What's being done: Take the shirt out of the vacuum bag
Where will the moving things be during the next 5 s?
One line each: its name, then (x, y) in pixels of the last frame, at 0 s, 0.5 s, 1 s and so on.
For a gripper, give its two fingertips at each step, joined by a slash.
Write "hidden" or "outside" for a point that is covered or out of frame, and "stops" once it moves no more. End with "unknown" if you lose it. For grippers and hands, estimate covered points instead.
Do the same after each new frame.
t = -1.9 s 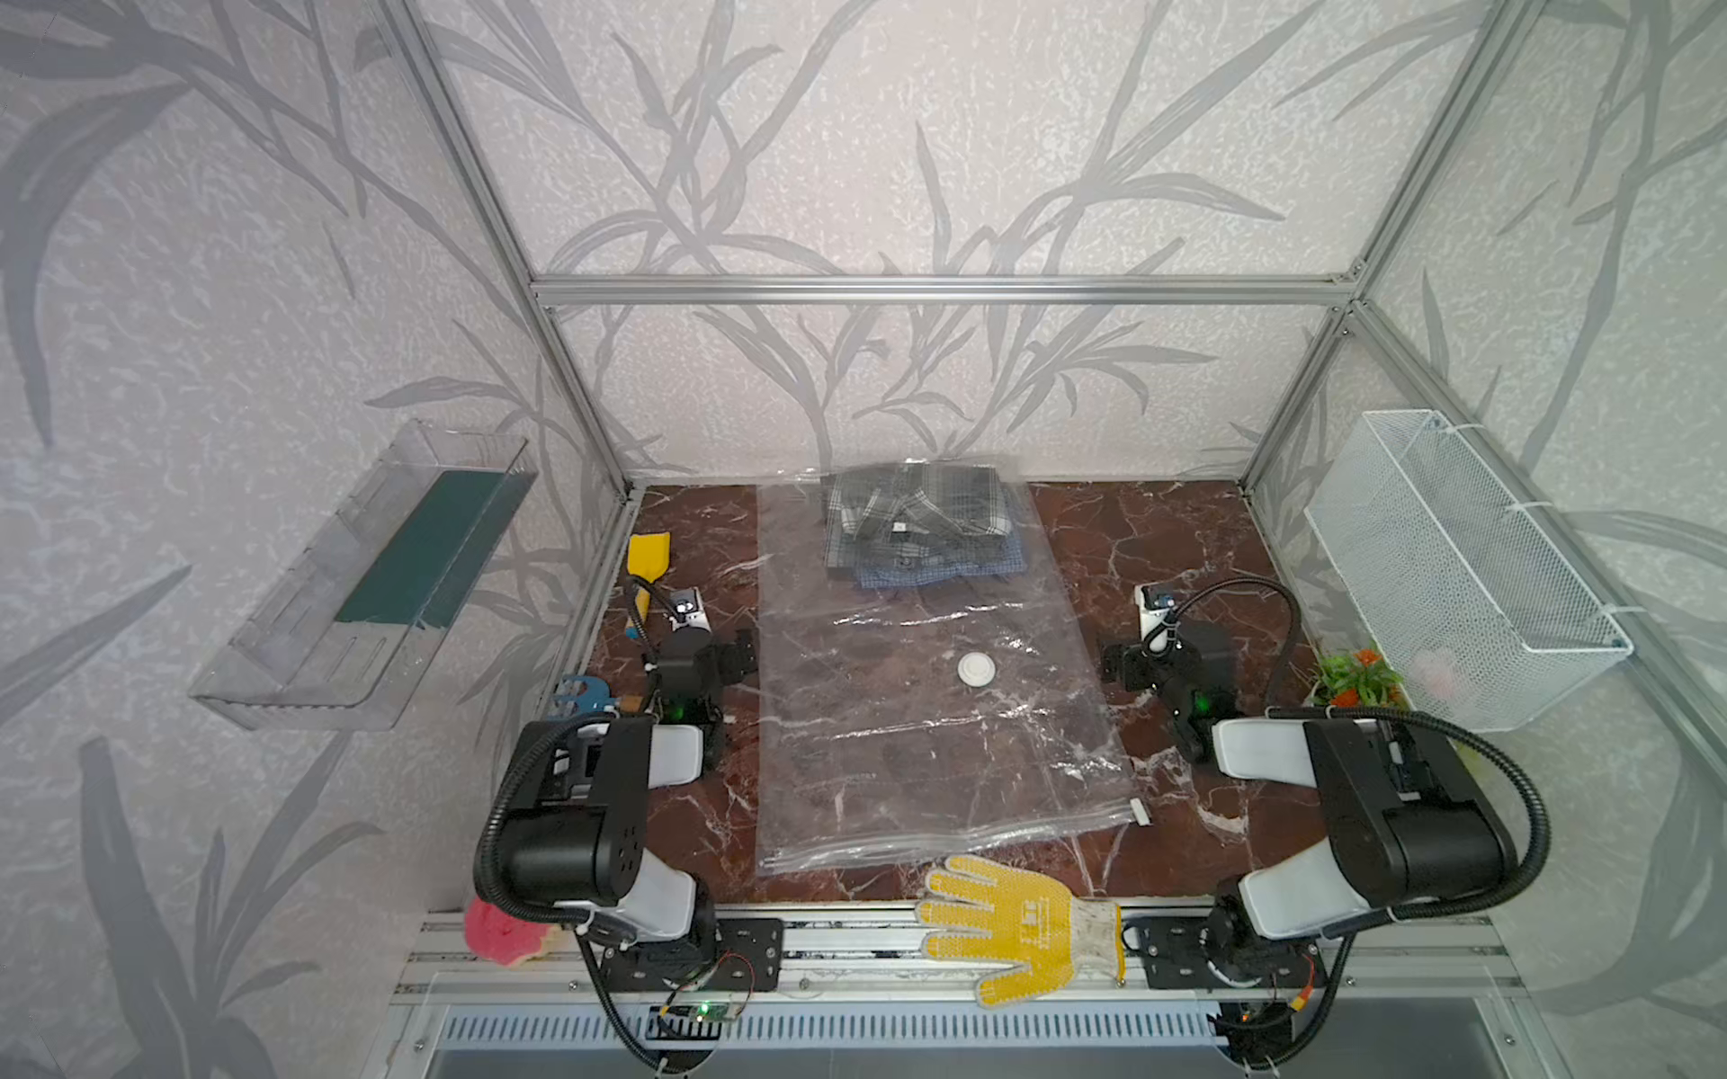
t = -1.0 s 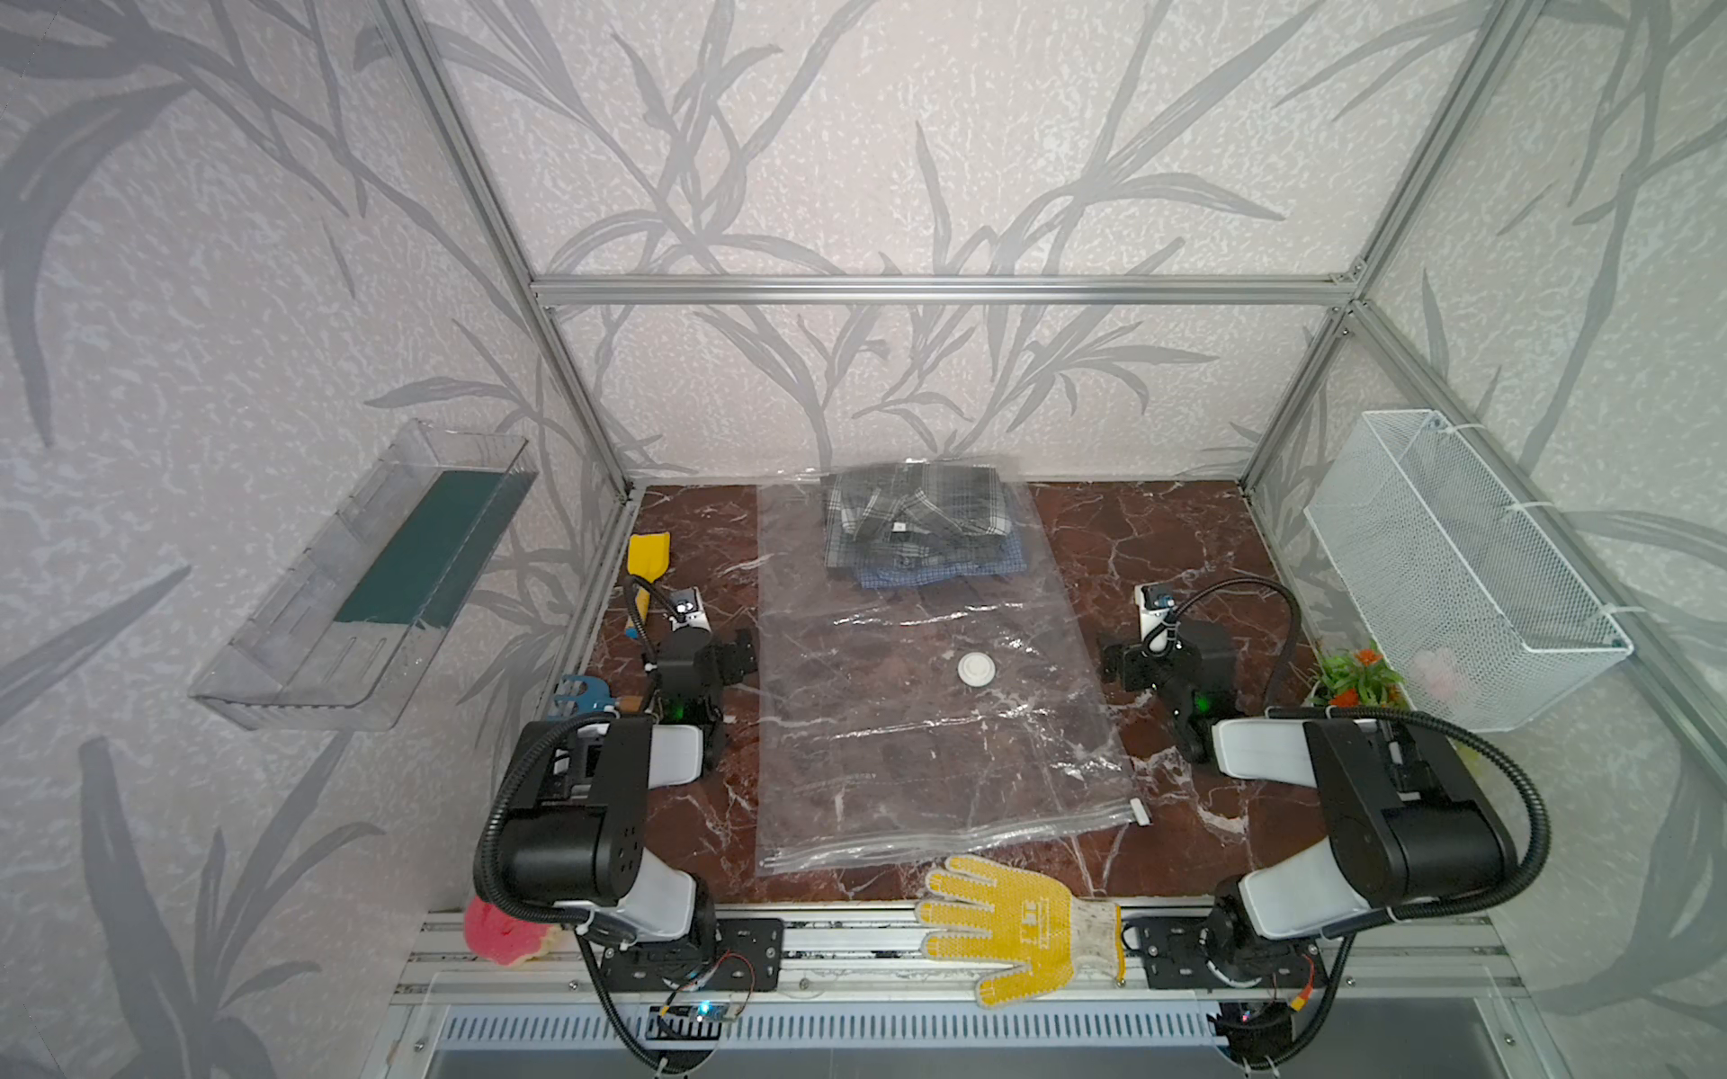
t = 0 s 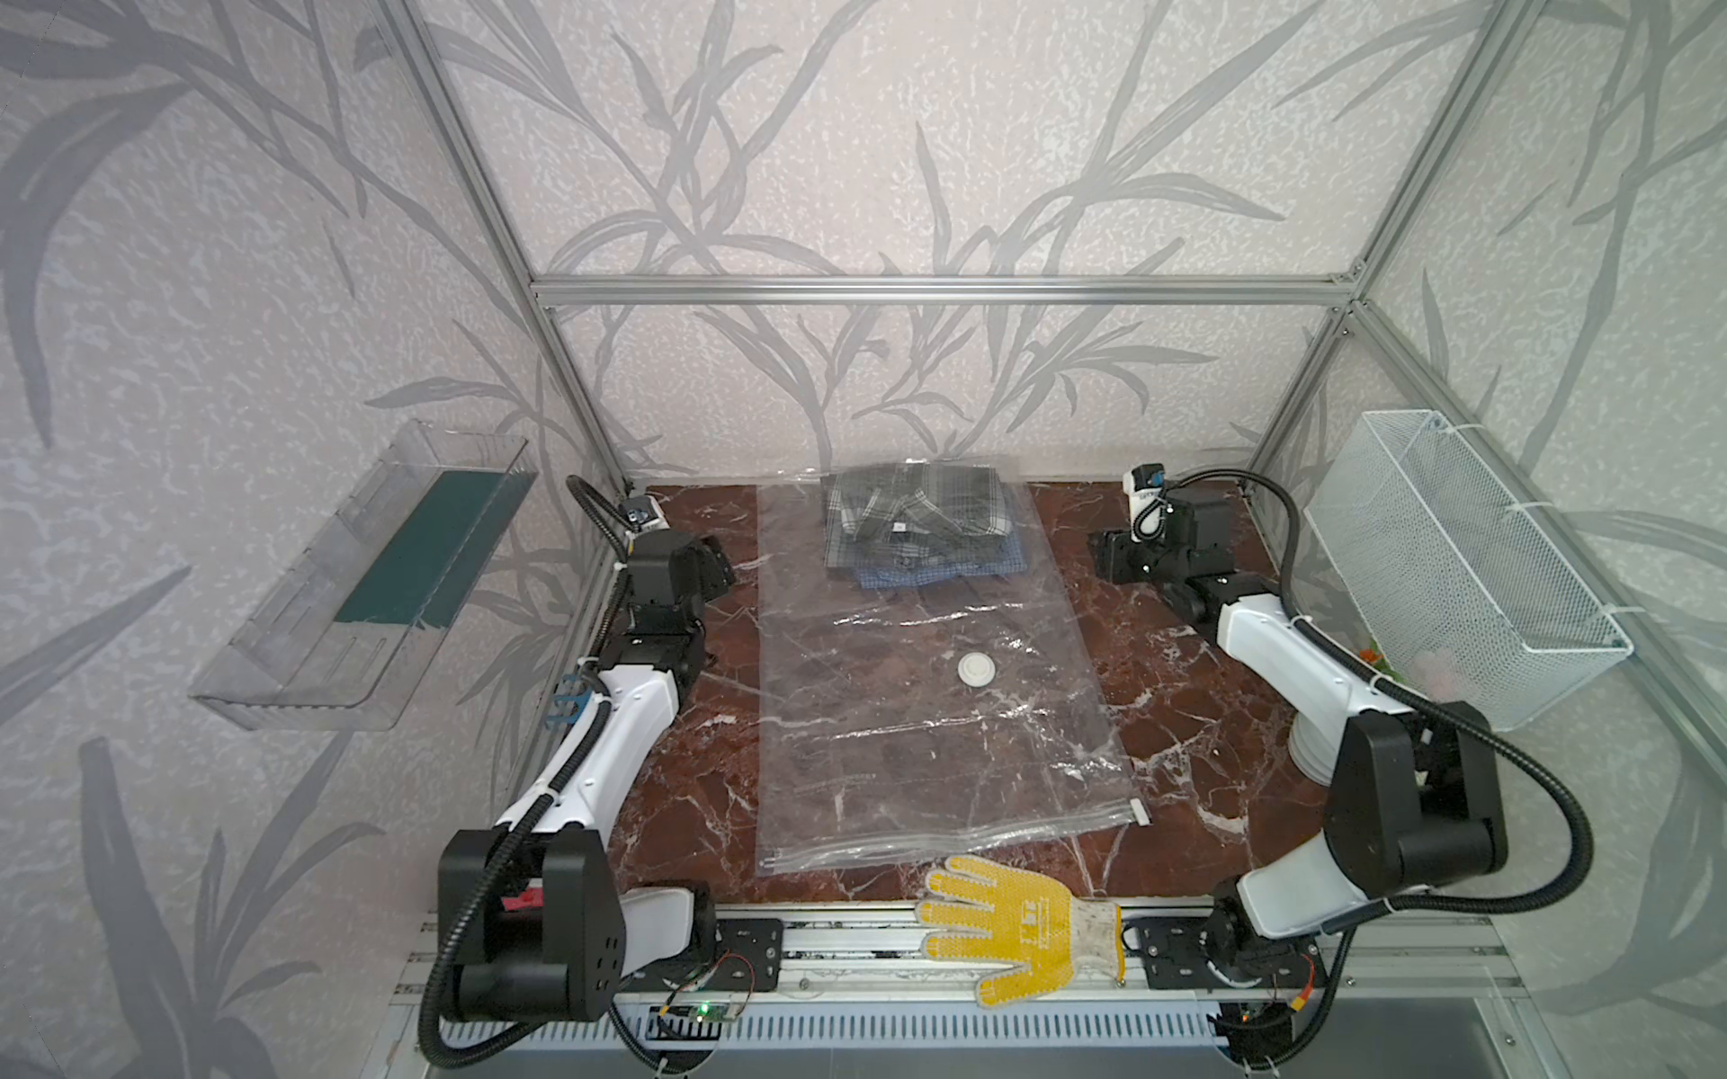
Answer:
clear plastic vacuum bag: (931, 682) (931, 682) (929, 681) (914, 661) (907, 645) (933, 663) (936, 666) (922, 657) (920, 655) (920, 644) (912, 632)
dark grey plaid shirt: (917, 515) (917, 515) (916, 515) (875, 517) (839, 522) stops
blue checked shirt: (934, 548) (934, 548) (932, 548) (891, 546) (857, 549) (874, 555) stops
robot's left gripper: (654, 561)/(706, 540) (733, 634)/(776, 612) (751, 623)/(784, 604) (772, 606)/(772, 605) (778, 625)/(778, 625) (782, 602)/(810, 589) (786, 591)/(833, 595) (918, 772)/(958, 840) (939, 779)/(971, 841) (955, 765)/(955, 765) (962, 705)/(962, 705)
robot's right gripper: (1087, 538)/(1124, 534) (1029, 580)/(1065, 585) (1011, 560)/(1036, 569) (969, 550)/(978, 553) (921, 523)/(933, 528) (974, 467)/(1000, 471) (1024, 546)/(1057, 545) (1122, 706)/(1163, 719) (1135, 730)/(1177, 750) (1111, 767)/(1142, 782) (1051, 751)/(1075, 762)

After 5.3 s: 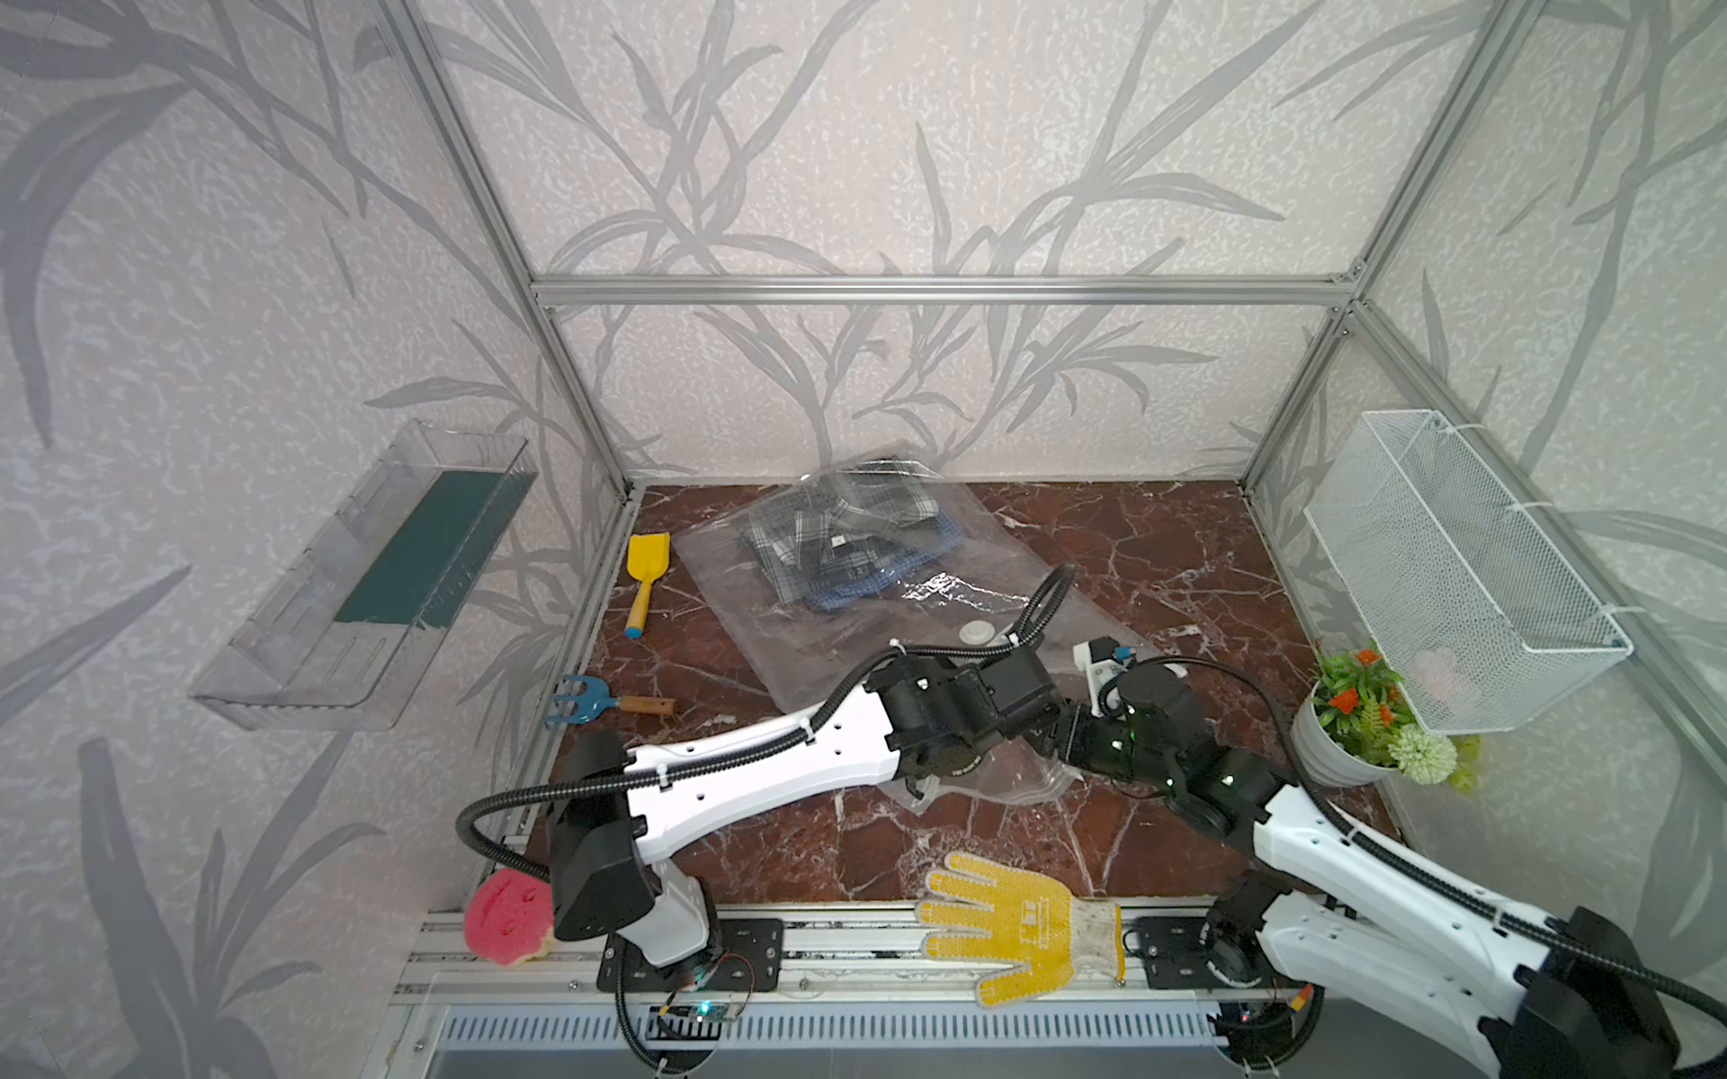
clear plastic vacuum bag: (907, 626) (908, 620) (910, 615) (912, 614) (908, 608) (902, 599) (904, 588) (907, 589) (923, 593) (955, 596) (966, 598)
dark grey plaid shirt: (847, 531) (847, 531) (847, 531) (847, 531) (847, 531) (847, 531) (847, 531) (847, 531) (858, 533) (880, 539) (889, 545)
blue checked shirt: (877, 556) (877, 556) (877, 556) (877, 556) (877, 556) hidden hidden hidden hidden (907, 579) (921, 590)
robot's left gripper: (960, 689)/(960, 689) (980, 643)/(980, 643) (967, 635)/(967, 635) (967, 633)/(968, 633) (981, 621)/(981, 621) (1005, 624)/(1006, 624) (1019, 620)/(1019, 620) (1020, 617)/(1030, 626) (855, 537)/(920, 561) (778, 572)/(784, 570) (760, 567)/(760, 567)
robot's right gripper: (1011, 718)/(1037, 727) (970, 716)/(998, 723) (1022, 746)/(1046, 739) (985, 750)/(1010, 740) (935, 678)/(968, 683) (884, 625)/(913, 641) (864, 581)/(889, 603) (850, 553)/(870, 576) (864, 562)/(866, 564) (910, 577)/(912, 579) (928, 593)/(931, 594)

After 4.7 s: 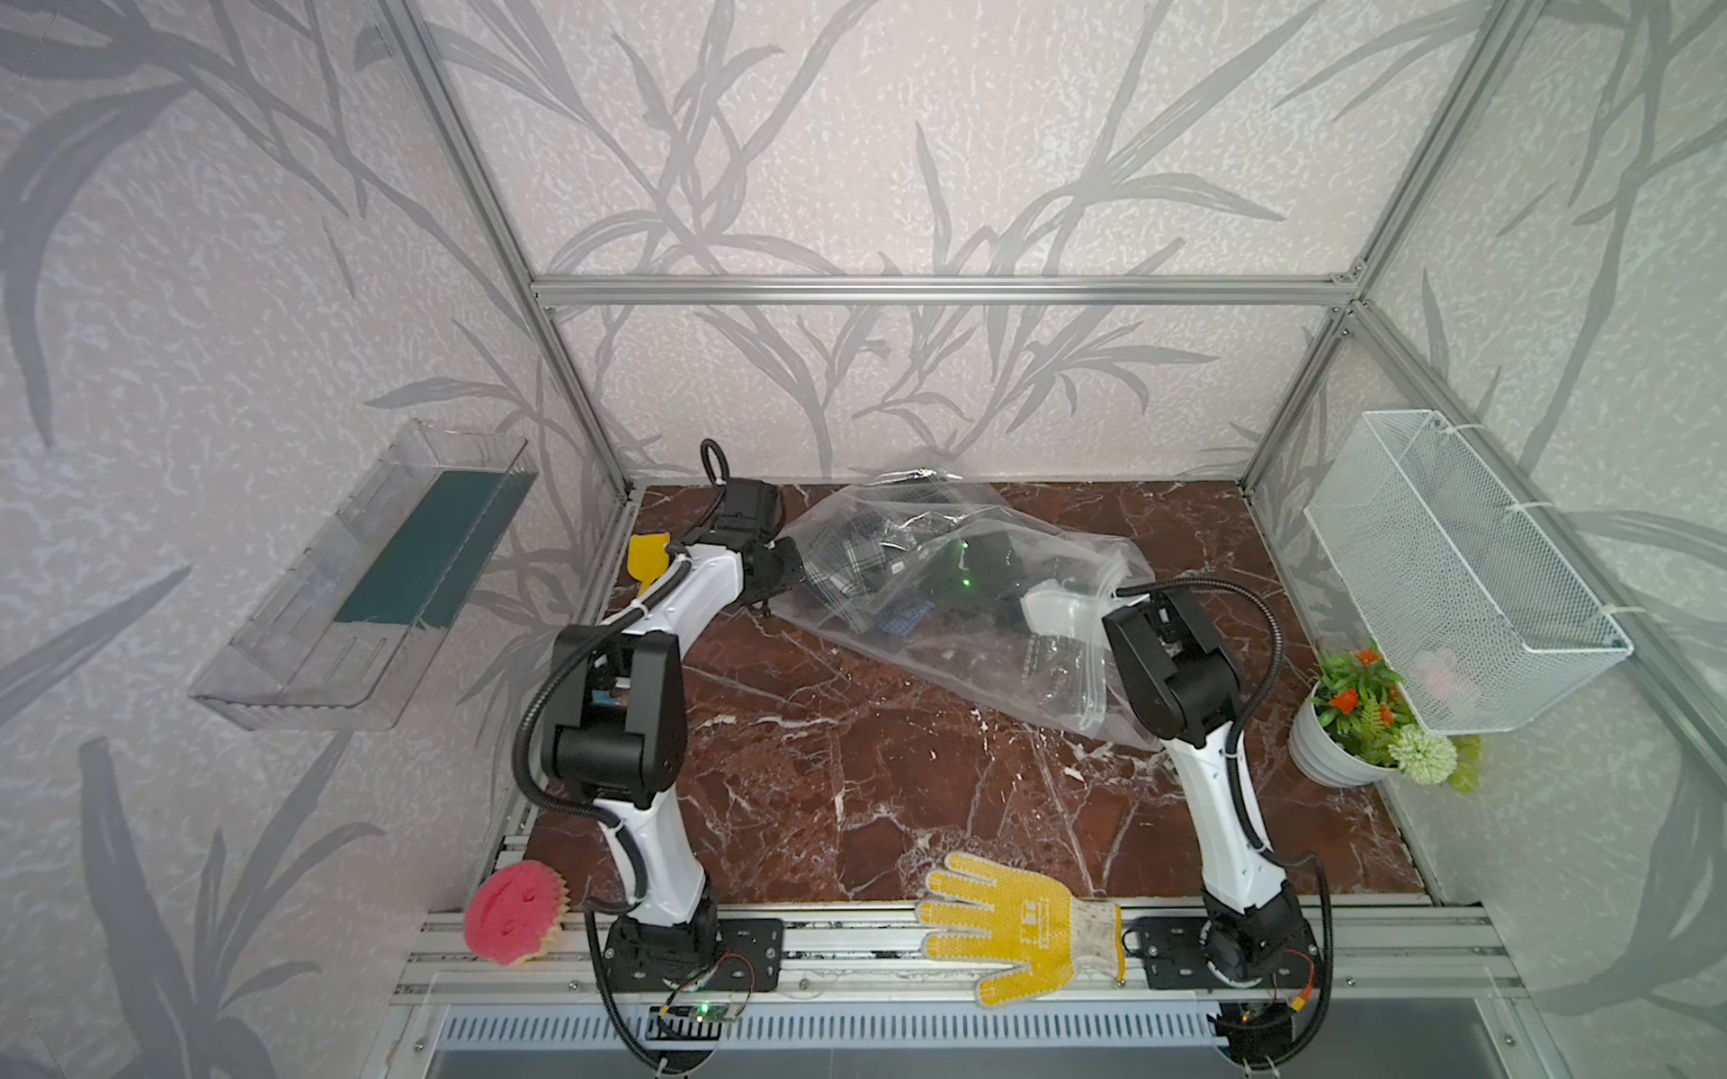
clear plastic vacuum bag: (966, 596) (966, 599) (977, 615) (992, 630) (997, 640) (992, 652) (988, 662) (990, 672) (993, 691) stops
dark grey plaid shirt: (888, 542) (890, 548) (899, 577) (949, 615) (1030, 667) (1066, 704) (1079, 726) (1085, 739) stops
blue checked shirt: (917, 585) (923, 593) (934, 618) (979, 653) (1053, 704) (1094, 744) (1115, 770) (1128, 785) stops
robot's left gripper: (781, 576)/(781, 576) (754, 572)/(754, 572) (755, 589)/(755, 589) (759, 585)/(759, 585) (759, 583)/(759, 583) (760, 582)/(760, 582) (761, 582)/(761, 581) (759, 585)/(781, 570) (730, 561)/(765, 540) (735, 653)/(778, 623) (750, 651)/(789, 618)
robot's right gripper: (922, 586)/(925, 587) (929, 594)/(932, 595) (949, 617)/(952, 618) (995, 647)/(998, 648) (1088, 697)/(1092, 698) (1144, 750)/(1148, 753) (1162, 778)/(1167, 781) (1178, 741)/(1227, 780) (1194, 665)/(1245, 700) (1187, 722)/(1235, 760) (1192, 724)/(1238, 764)

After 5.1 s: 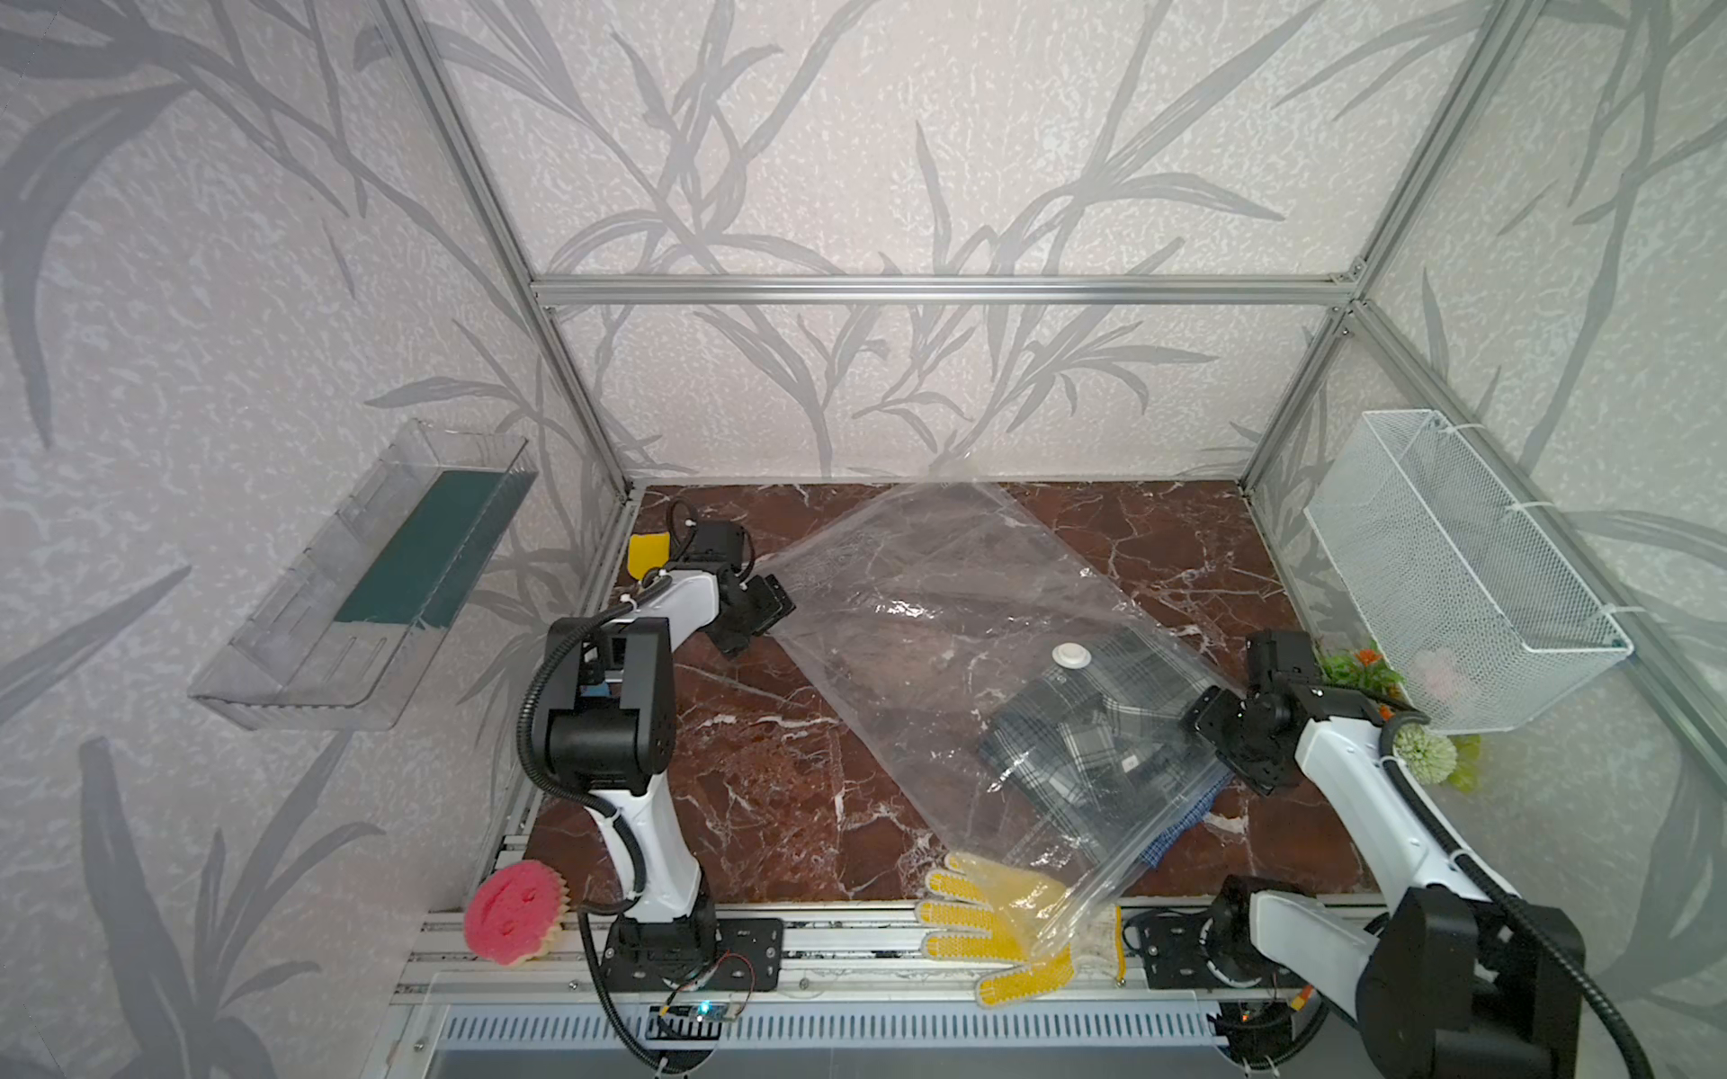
clear plastic vacuum bag: (993, 691) (996, 691) (965, 665) (885, 610) (815, 596) (783, 618) (772, 615) (766, 607) (766, 606) stops
dark grey plaid shirt: (1085, 739) (1085, 739) (1047, 711) (963, 642) (880, 612) stops
blue checked shirt: (1128, 785) (1128, 782) (1090, 747) (1001, 677) (917, 645) stops
robot's left gripper: (752, 641)/(790, 610) (788, 601)/(788, 601) (784, 531)/(784, 531) (759, 486)/(759, 486) (727, 482)/(729, 481) (695, 468)/(736, 458) (811, 552)/(857, 557) (913, 626)/(956, 650) (920, 634)/(956, 666) (923, 636)/(925, 638) (912, 606)/(912, 606)
robot's right gripper: (1191, 725)/(1236, 765) (1175, 731)/(1214, 763) (1123, 701)/(1157, 727) (1036, 619)/(1061, 643) (951, 586)/(974, 609) (931, 573)/(955, 597) (977, 566)/(1017, 591) (1058, 621)/(1100, 638) (1078, 641)/(1120, 665) (1065, 649)/(1098, 669) (1024, 636)/(1052, 650)

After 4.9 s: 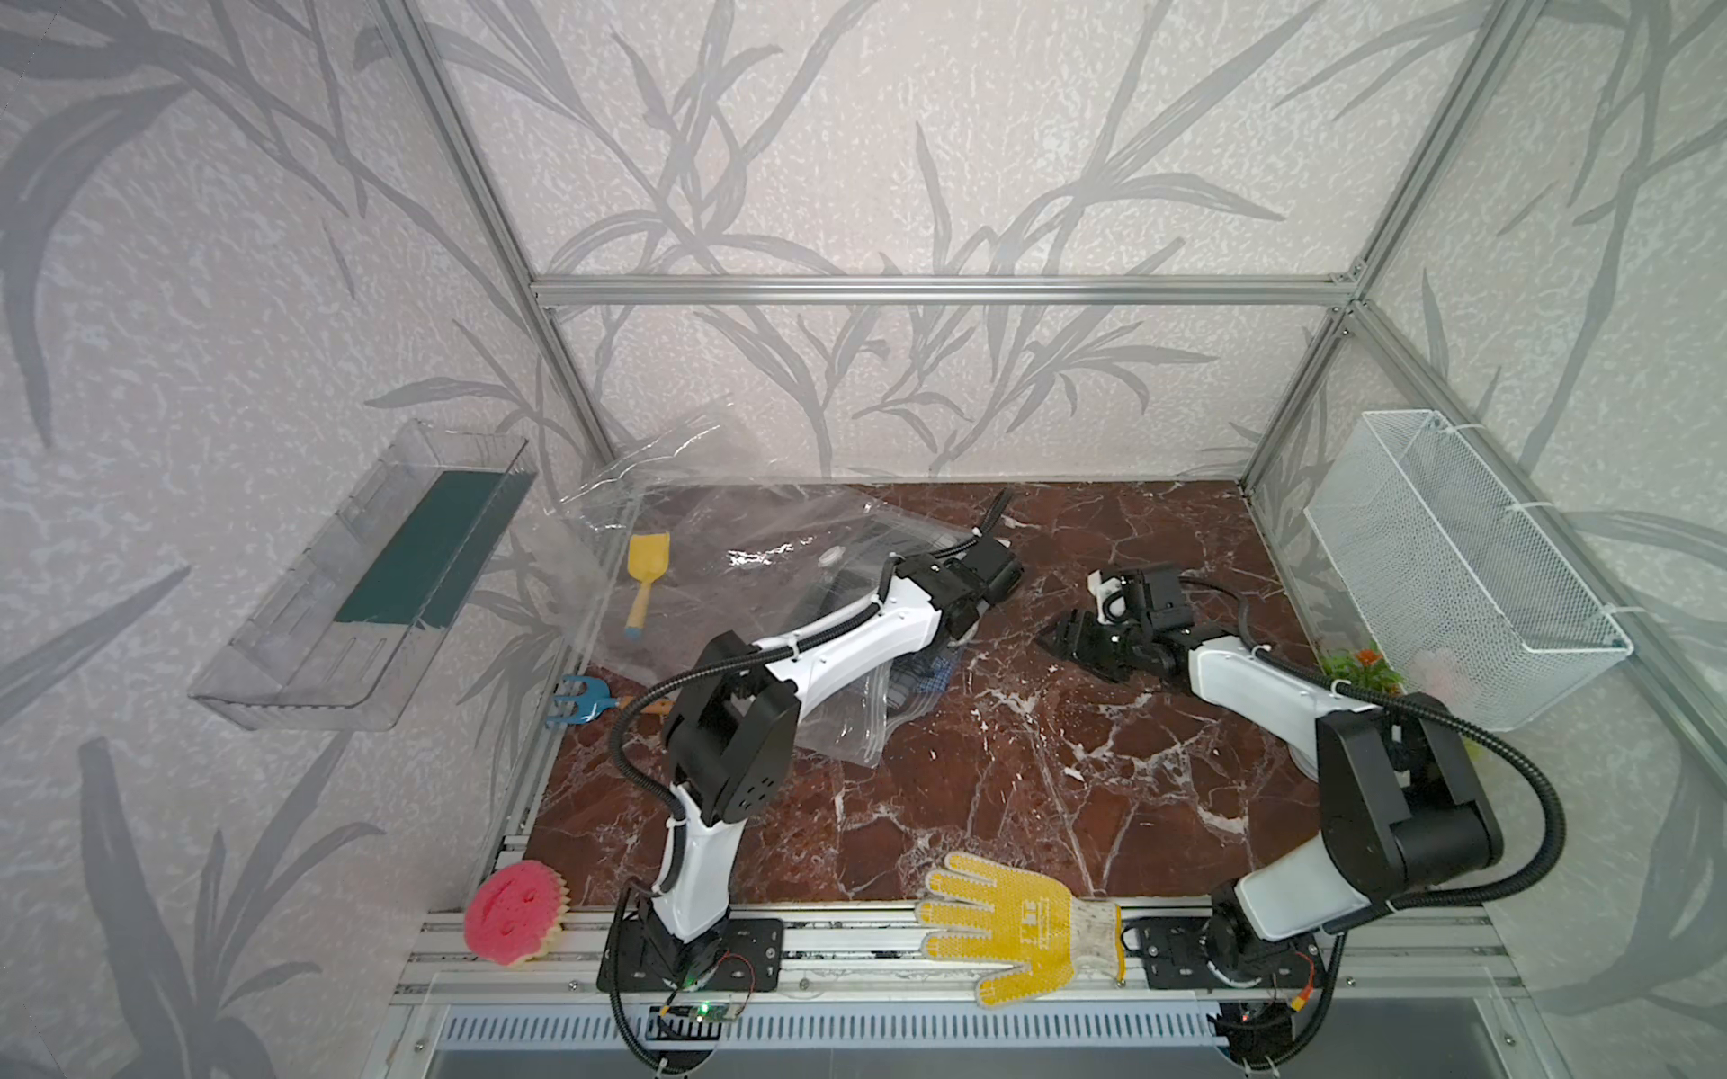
dark grey plaid shirt: (869, 615) (869, 615) (869, 615) (869, 615) (867, 615) (873, 616) (904, 625) (920, 637) (928, 648) (969, 656) (1024, 667)
blue checked shirt: (909, 645) (909, 645) (909, 645) (909, 645) (907, 645) (912, 647) (943, 654) (959, 663) (946, 672) (935, 674) (930, 672)
robot's right gripper: (1037, 639)/(1067, 654) (949, 635)/(969, 644) (929, 625)/(946, 637) (924, 623)/(936, 632) (915, 618)/(923, 624) (925, 603)/(927, 604) (952, 607)/(955, 609) (973, 604)/(976, 605) (975, 654)/(978, 655) (1009, 639)/(1012, 640) (1086, 640)/(1089, 641)

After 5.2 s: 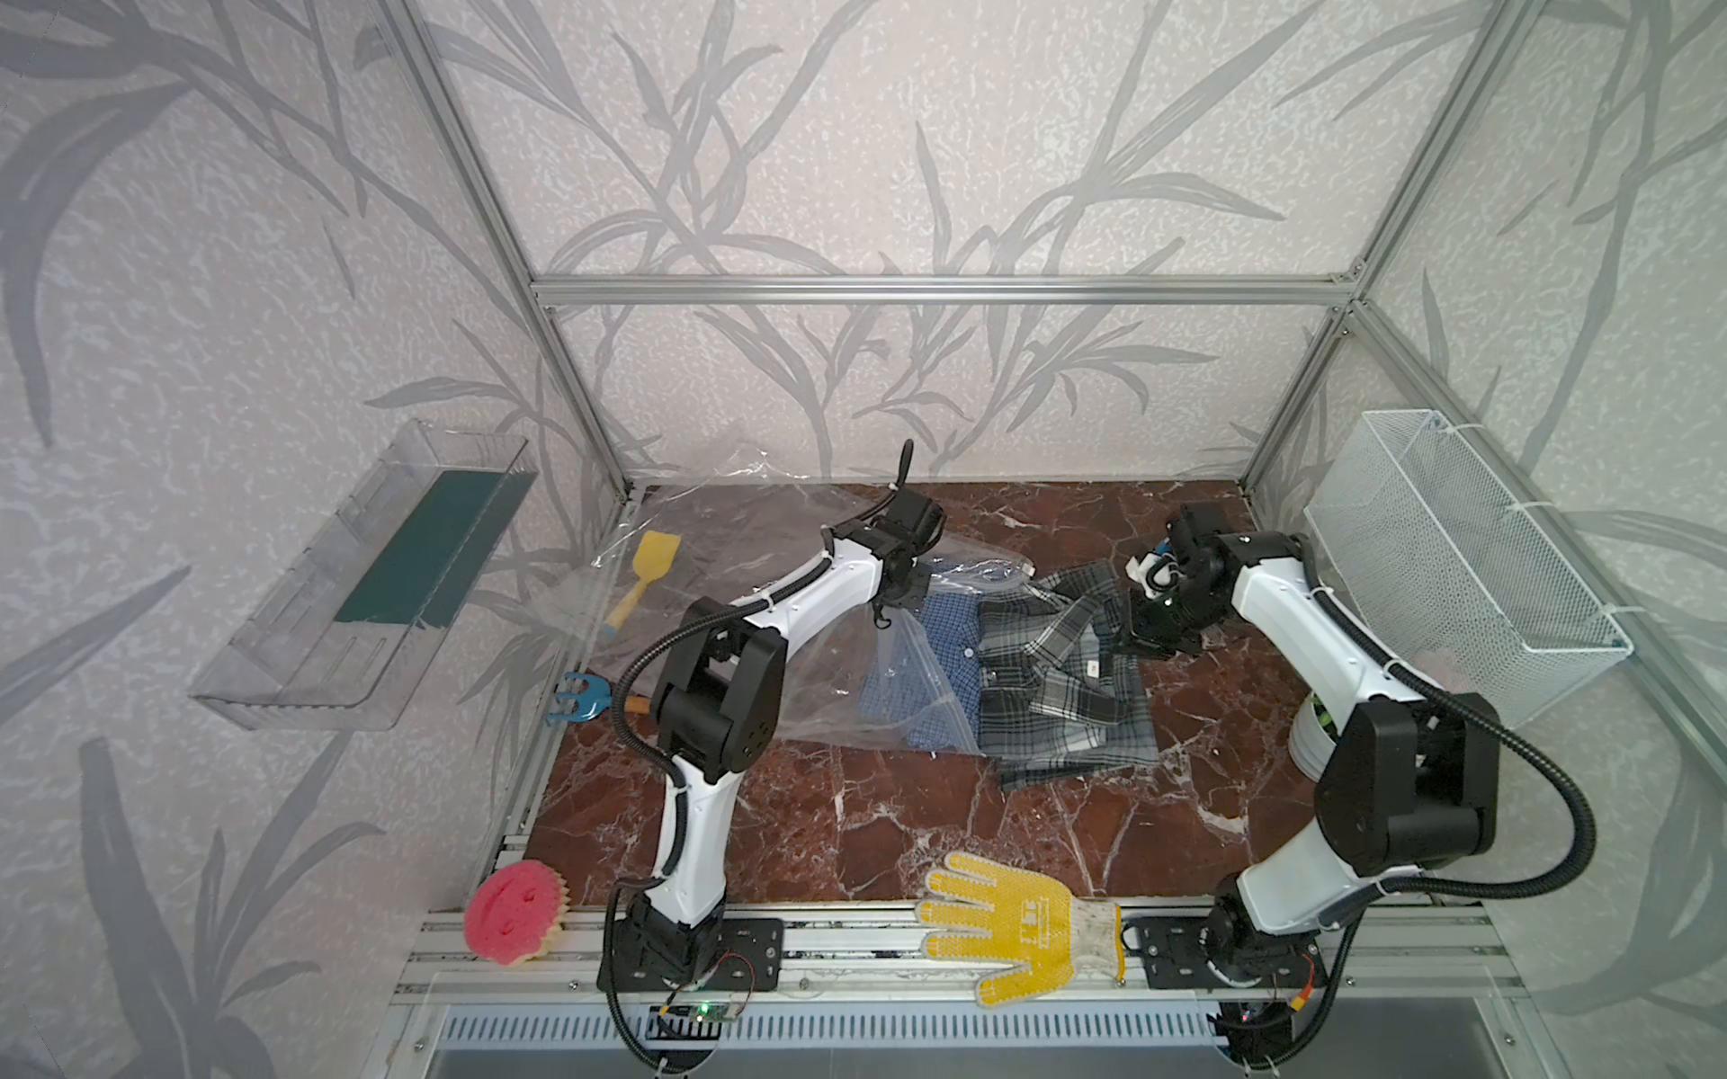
clear plastic vacuum bag: (758, 599) (756, 596) (756, 596) (756, 596) (756, 596) (756, 596) (783, 623) stops
dark grey plaid shirt: (1061, 674) (1111, 662) (1126, 630) (1131, 588) (1133, 588) (1133, 588) (1138, 586) (1157, 579) (1167, 577) stops
blue checked shirt: (931, 669) (947, 647) (952, 633) stops
robot's left gripper: (895, 588)/(895, 588) (886, 580)/(886, 580) (883, 576)/(884, 576) (883, 579)/(883, 579) (885, 580)/(885, 580) (882, 579)/(882, 579) (878, 583)/(878, 583) (878, 580)/(878, 580) (880, 584)/(906, 592) (949, 624)/(985, 647) (964, 635)/(997, 664)
robot's right gripper: (1112, 648)/(1115, 649) (1165, 638)/(1169, 639) (1169, 610)/(1172, 611) (1177, 572)/(1181, 573) (1152, 525)/(1195, 529) (1039, 597)/(1092, 586) (1055, 621)/(1104, 609) (1092, 620)/(1141, 611) (1083, 613)/(1133, 604) (1055, 606)/(1098, 616) (1063, 592)/(1102, 609)

